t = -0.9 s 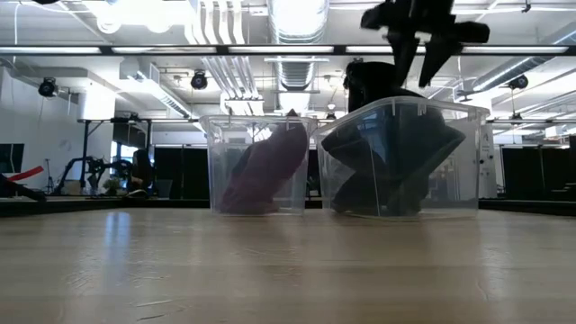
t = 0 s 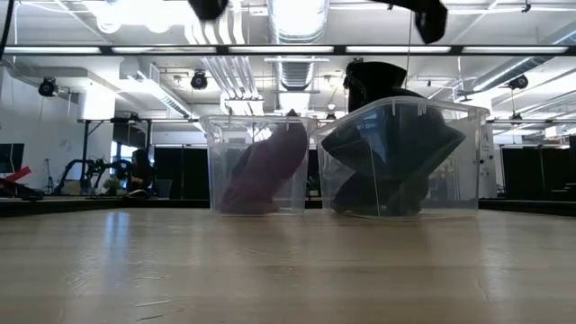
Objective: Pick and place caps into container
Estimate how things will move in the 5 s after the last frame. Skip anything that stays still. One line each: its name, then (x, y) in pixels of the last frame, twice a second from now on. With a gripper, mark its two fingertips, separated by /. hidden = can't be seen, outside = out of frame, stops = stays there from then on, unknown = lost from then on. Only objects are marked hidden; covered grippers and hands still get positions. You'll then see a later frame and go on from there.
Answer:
robot's left gripper: outside (210, 3)/outside (164, 35)/(159, 22) (157, 71)/(152, 59) (155, 79)/(150, 68) (132, 60)/(121, 52) (134, 74)/(124, 67) stops
robot's right gripper: outside outside (468, 31)/(465, 50) (461, 65)/(464, 77) (461, 65)/(464, 77) (461, 65)/(464, 77) (461, 64)/(464, 77) (461, 64)/(464, 77) (466, 55)/(462, 70) (468, 46)/(453, 60) (474, 56)/(455, 67)

